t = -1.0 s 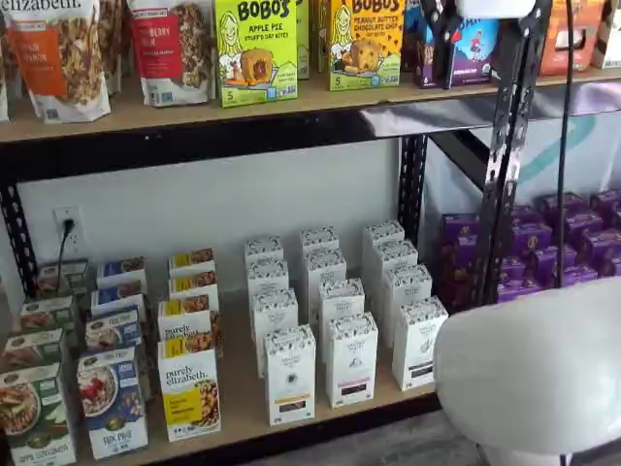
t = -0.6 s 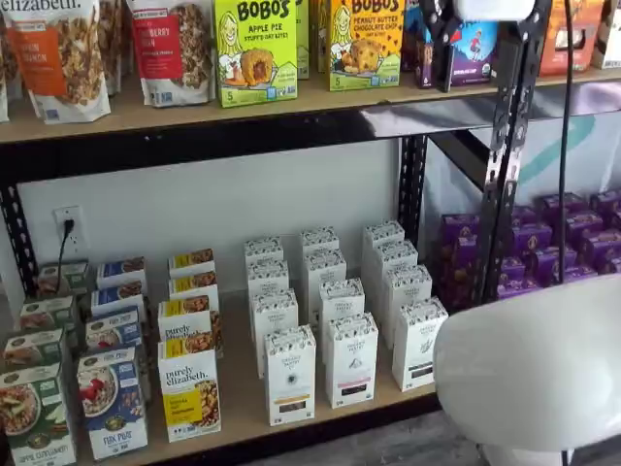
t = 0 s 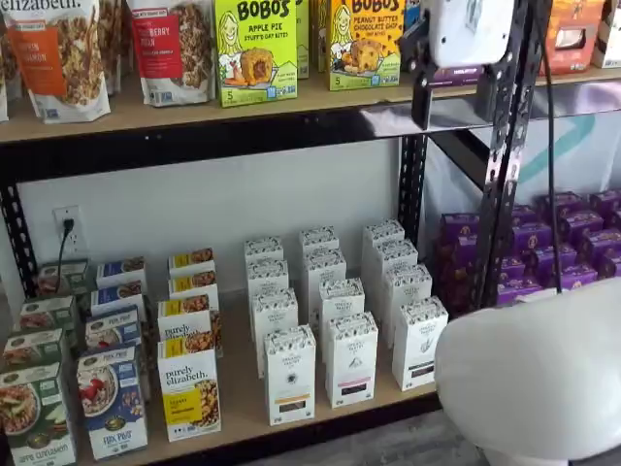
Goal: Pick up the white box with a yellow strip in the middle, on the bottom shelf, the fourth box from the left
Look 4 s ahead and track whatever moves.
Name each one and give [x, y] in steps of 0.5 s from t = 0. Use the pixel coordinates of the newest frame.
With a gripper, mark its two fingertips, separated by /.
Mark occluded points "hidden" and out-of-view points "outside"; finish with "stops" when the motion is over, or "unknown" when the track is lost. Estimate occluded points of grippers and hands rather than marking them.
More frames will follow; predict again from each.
gripper: [421, 121]/[478, 115] [392, 185]/[444, 178] [355, 254]/[403, 246] [325, 297]/[371, 290] [304, 315]/[349, 307] [295, 330]/[338, 323] [298, 349]/[339, 340] [299, 359]/[338, 350] [298, 354]/[335, 346]

